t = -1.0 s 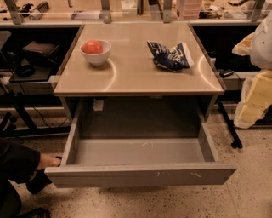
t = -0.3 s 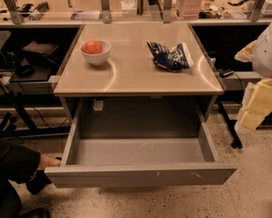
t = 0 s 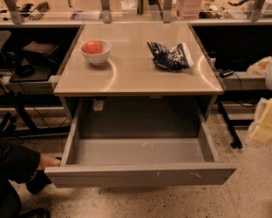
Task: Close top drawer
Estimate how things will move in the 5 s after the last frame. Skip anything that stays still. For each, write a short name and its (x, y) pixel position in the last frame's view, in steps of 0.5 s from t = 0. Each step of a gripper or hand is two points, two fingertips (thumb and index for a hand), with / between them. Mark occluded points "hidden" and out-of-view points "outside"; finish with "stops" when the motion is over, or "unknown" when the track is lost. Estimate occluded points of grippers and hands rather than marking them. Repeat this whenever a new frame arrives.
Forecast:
gray drawer: (140, 142) (140, 142) (140, 142) (140, 142) (140, 142) (140, 142) (140, 142) (140, 136) (140, 131) (140, 125) (140, 119)
robot gripper with yellow fingers: (247, 71)/(251, 145) (259, 96)/(263, 168) (252, 117)/(260, 186) (238, 136)/(249, 202) (223, 155)/(238, 216) (215, 164)/(229, 216) (207, 173)/(221, 216) (208, 166)/(220, 216) (208, 160)/(218, 216) (203, 148)/(211, 202) (197, 137)/(205, 186)

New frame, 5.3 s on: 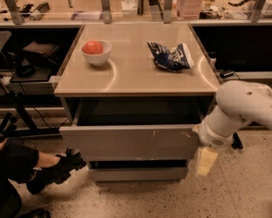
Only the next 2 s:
gray drawer: (140, 115) (140, 112) (140, 112) (140, 110) (139, 107)
robot gripper with yellow fingers: (193, 129)/(200, 175) (194, 121)/(200, 169) (185, 128)/(193, 175) (180, 133)/(189, 176) (178, 128)/(187, 168)
human hand: (7, 139)/(1, 137) outside outside outside (20, 138)/(9, 135)

